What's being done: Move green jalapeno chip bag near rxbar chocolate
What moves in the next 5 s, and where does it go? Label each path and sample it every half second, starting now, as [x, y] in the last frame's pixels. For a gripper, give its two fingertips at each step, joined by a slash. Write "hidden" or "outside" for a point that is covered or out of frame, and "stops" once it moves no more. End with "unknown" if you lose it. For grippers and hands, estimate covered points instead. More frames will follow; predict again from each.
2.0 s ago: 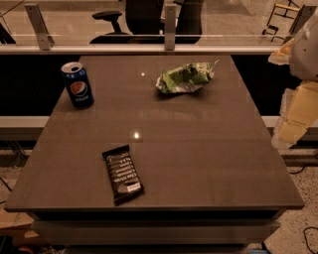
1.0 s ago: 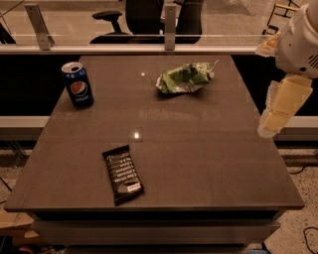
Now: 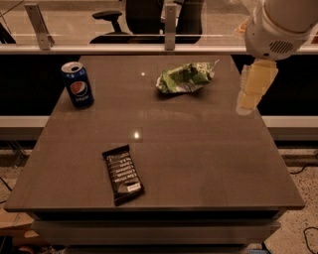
robot gripper with yellow fingers: [242, 112]/[235, 33] [234, 108]/[229, 33] [225, 105]/[222, 33] [216, 104]/[213, 35] [209, 103]/[207, 37] [203, 102]/[195, 41] [197, 102]/[188, 45] [196, 99]/[187, 48] [192, 91]/[186, 58] [189, 85]/[186, 66] [188, 81]/[185, 70]

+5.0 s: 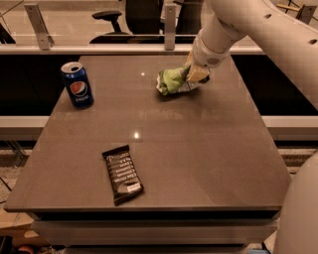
green jalapeno chip bag: [182, 80] [182, 80] [183, 80] [184, 81] [184, 83] [180, 88] [176, 96] [170, 107] [163, 119] [158, 133] [155, 147]
robot gripper with yellow fingers: [188, 81]/[185, 70] [189, 81]/[186, 69] [190, 81]/[187, 69] [192, 81]/[189, 70] [192, 83]/[189, 71] [188, 87]/[186, 75] [184, 96]/[182, 83] [177, 108]/[176, 95] [169, 120]/[169, 109] [163, 134]/[164, 124] [161, 148]/[162, 138]

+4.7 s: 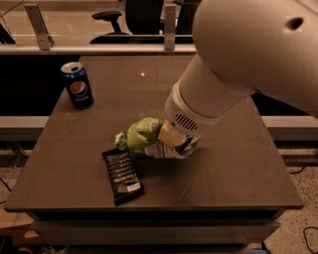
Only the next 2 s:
green jalapeno chip bag: [157, 138] [154, 151] [152, 156] [151, 158] [150, 160]
robot gripper with yellow fingers: [162, 140]/[163, 129] [160, 153]/[161, 142] [157, 159]/[160, 147] [153, 163]/[159, 147] [150, 167]/[158, 147]

